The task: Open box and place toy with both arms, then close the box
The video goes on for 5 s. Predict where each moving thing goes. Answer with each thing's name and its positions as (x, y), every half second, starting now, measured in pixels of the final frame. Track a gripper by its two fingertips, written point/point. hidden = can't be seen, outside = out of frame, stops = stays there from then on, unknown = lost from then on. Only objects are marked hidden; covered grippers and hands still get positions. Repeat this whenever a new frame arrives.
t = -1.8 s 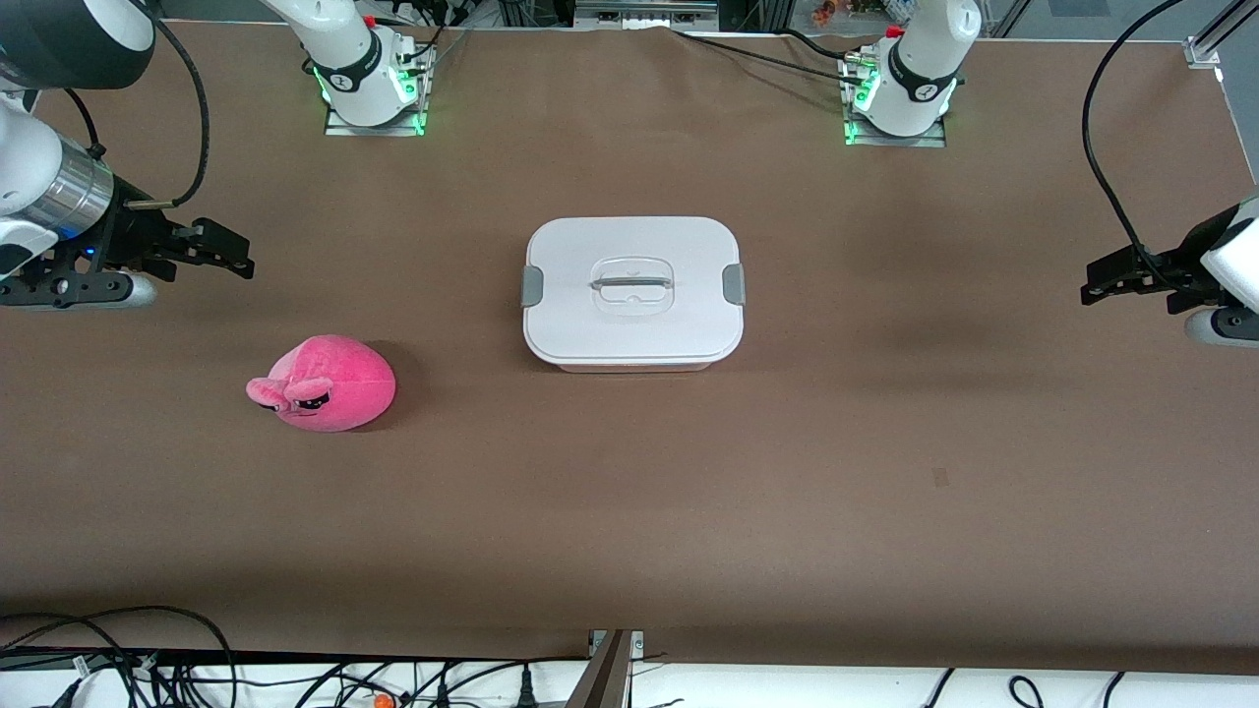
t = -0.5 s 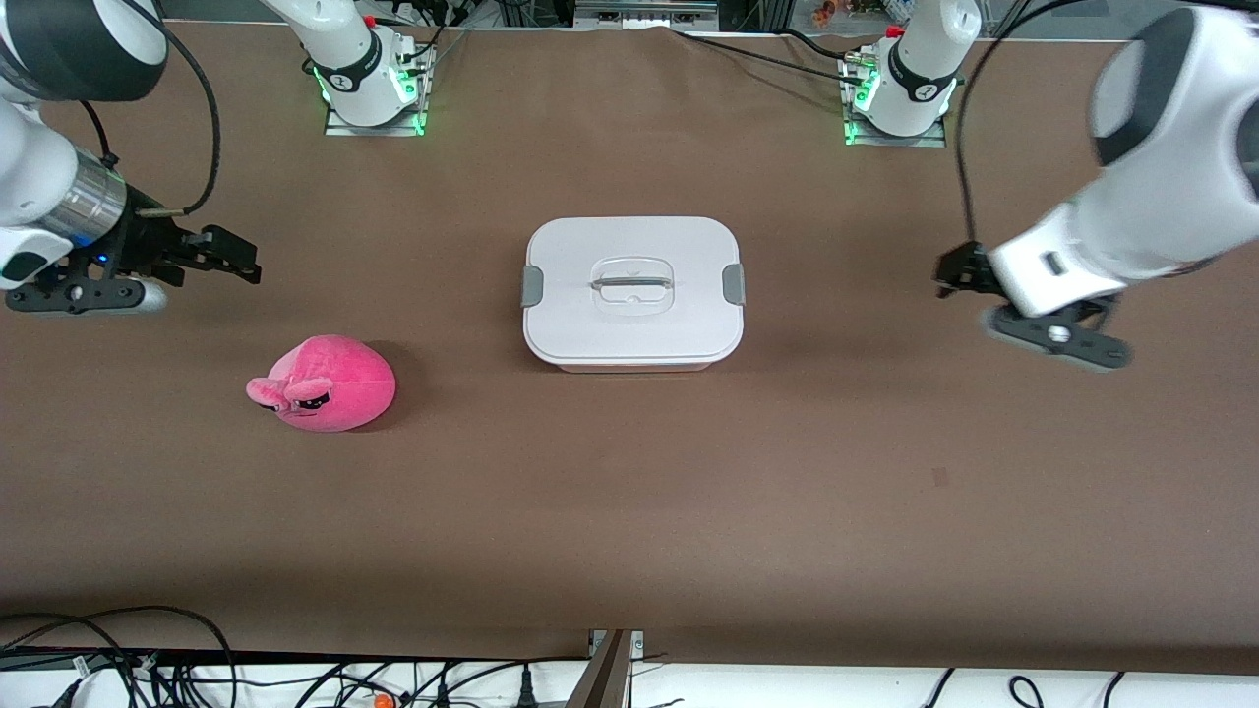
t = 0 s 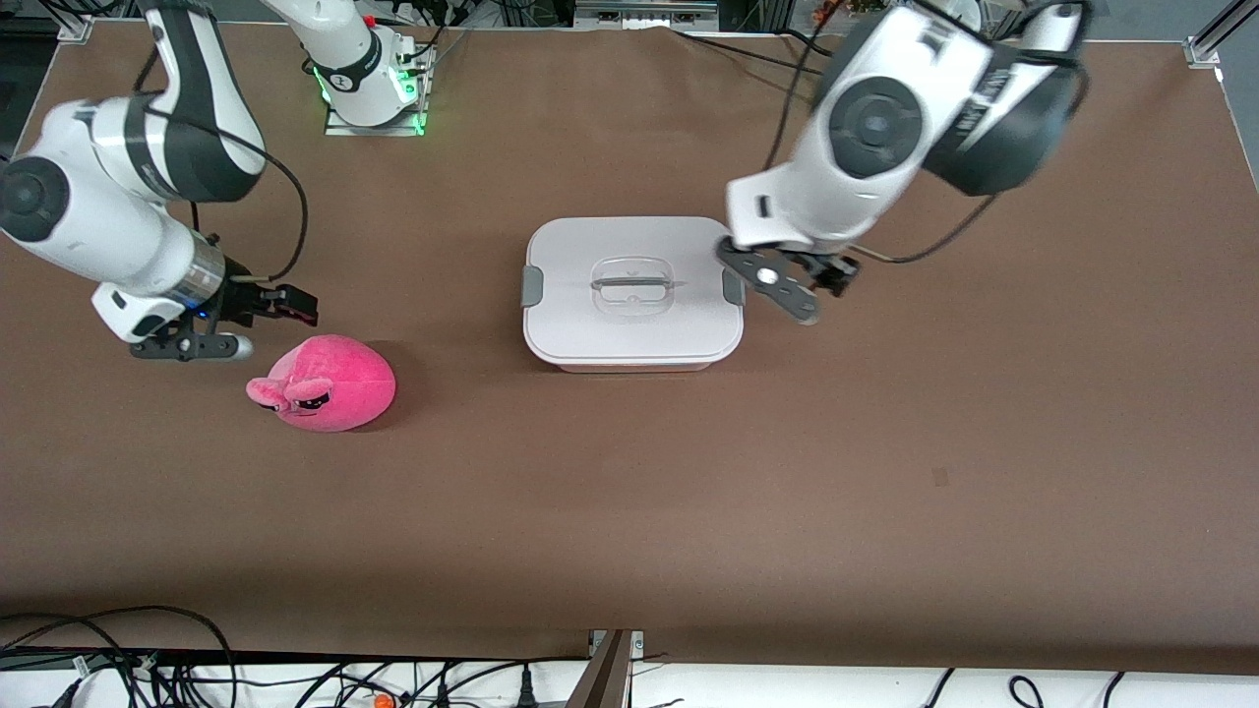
white lid with grey clips: (633, 289) (633, 289) (633, 289) (633, 289) (644, 290) (669, 291) (694, 292) (790, 311) (965, 342) (1086, 348) (1097, 348)
pink plush toy: (325, 384) (325, 383) (325, 382) (326, 380) (329, 378) (335, 375) (341, 372) (372, 362) (463, 328) (569, 283) (592, 297)
robot's left gripper: (761, 241)/(816, 282) (666, 240)/(701, 291) (638, 241)/(662, 291) (625, 252)/(643, 300) (625, 259)/(635, 288) (630, 273)/(631, 277) (644, 266)/(645, 270) (779, 298)/(781, 303) (980, 339)/(981, 344) (1097, 341)/(1099, 346) (1112, 340)/(1113, 345)
robot's right gripper: (250, 320)/(310, 320) (272, 357)/(328, 357) (284, 375)/(335, 373) (302, 378)/(314, 377) (293, 368)/(298, 367) (285, 351)/(290, 348) (291, 356)/(294, 351) (348, 349)/(350, 344) (451, 303)/(452, 297) (576, 263)/(576, 257) (598, 284)/(598, 280)

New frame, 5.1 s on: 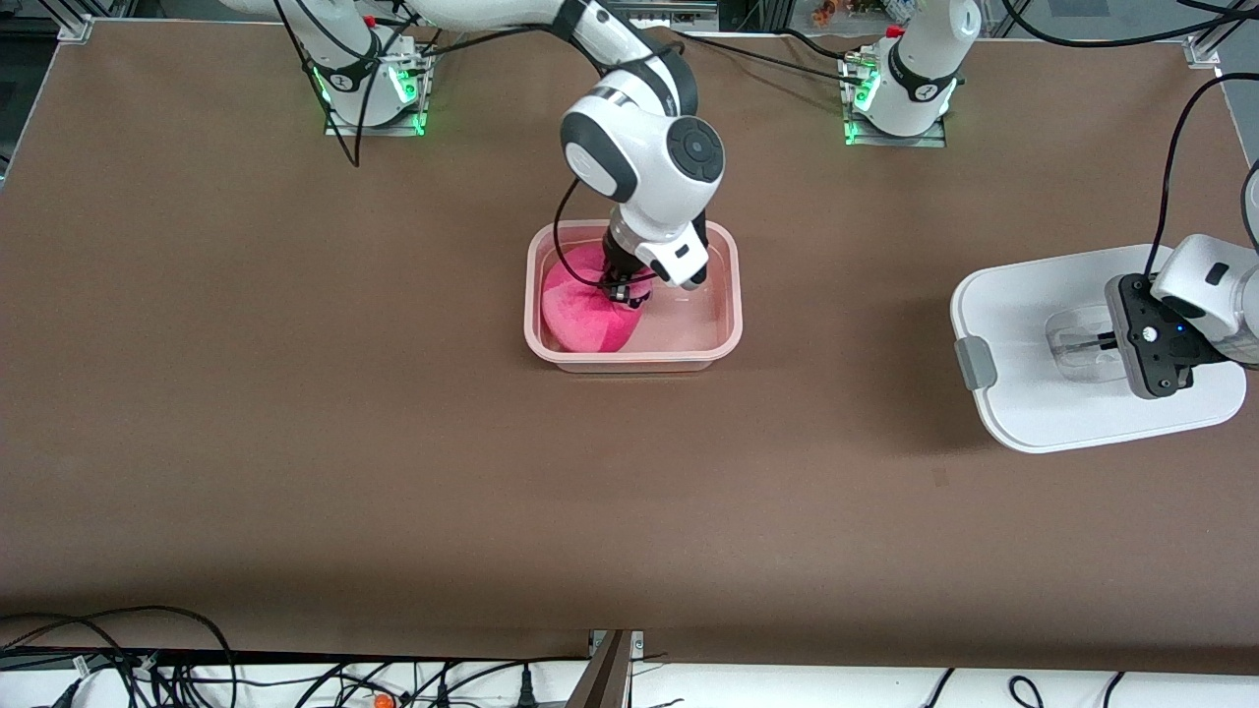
white lid with grey clips: (1098, 348) (1092, 348) (1082, 348) (1031, 348) (872, 322) (769, 307) (667, 291) (644, 288) (637, 289) stops
pink plush toy: (594, 299) (623, 303) (651, 305) (651, 305) (651, 305) hidden hidden hidden hidden hidden hidden
robot's left gripper: (1110, 340)/(1112, 345) (1103, 341)/(1104, 346) (1095, 340)/(1097, 346) (1042, 340)/(1043, 345) (868, 311)/(867, 316) (702, 277)/(701, 281) (651, 274)/(650, 278) (642, 273)/(642, 277) (638, 275)/(638, 279) stops
robot's right gripper: (603, 287)/(604, 282) (636, 310)/(642, 285) (649, 324)/(669, 281) (496, 336)/(550, 290) (289, 300)/(365, 269) (147, 237)/(223, 222) (139, 226)/(216, 214) stops

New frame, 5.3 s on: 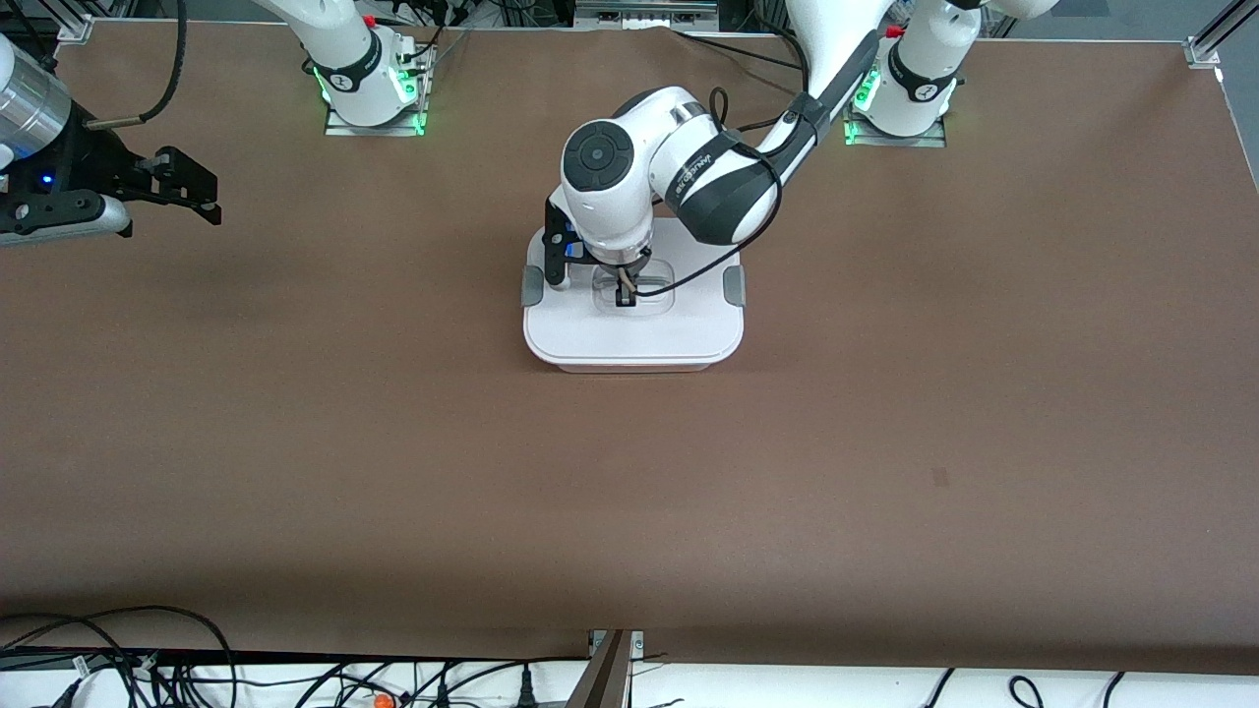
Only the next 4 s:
robot's left gripper: (631, 281)/(631, 286) (644, 272)/(647, 311) (740, 320)/(764, 382) (919, 388)/(971, 445) (1062, 386)/(1144, 425) (1100, 316)/(1188, 328) (1102, 293)/(1184, 296) (1094, 293)/(1175, 294) (1090, 293)/(1171, 295)

